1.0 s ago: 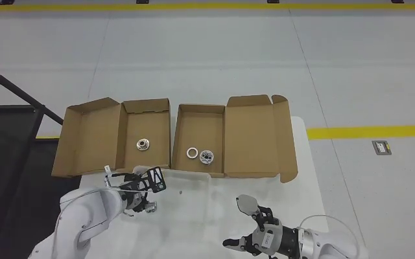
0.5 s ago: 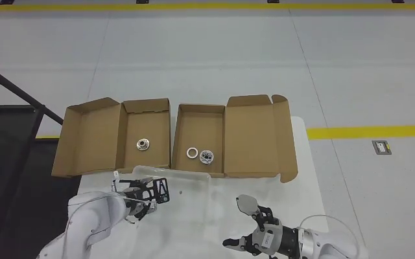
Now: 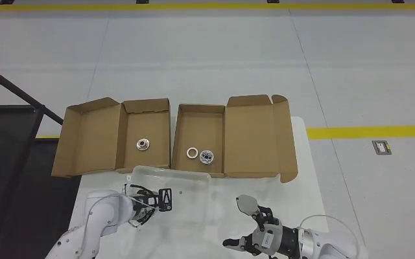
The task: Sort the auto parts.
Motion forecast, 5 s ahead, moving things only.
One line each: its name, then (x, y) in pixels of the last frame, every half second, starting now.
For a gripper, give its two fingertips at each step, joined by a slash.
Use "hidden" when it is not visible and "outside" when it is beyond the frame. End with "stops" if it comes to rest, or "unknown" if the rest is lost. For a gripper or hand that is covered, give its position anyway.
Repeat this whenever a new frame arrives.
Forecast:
small silver metal fitting: hidden hidden hidden hidden hidden hidden hidden (148, 136) (152, 139) (155, 143) (158, 146)
robot's left gripper: (153, 192)/(152, 220) (153, 193)/(151, 222) (156, 198)/(154, 219) (156, 201)/(154, 211) (157, 182)/(158, 193) (151, 171)/(154, 182) (143, 149)/(149, 158) (147, 133)/(153, 140) (154, 141)/(160, 147) (148, 131)/(167, 151) (152, 118)/(167, 144)

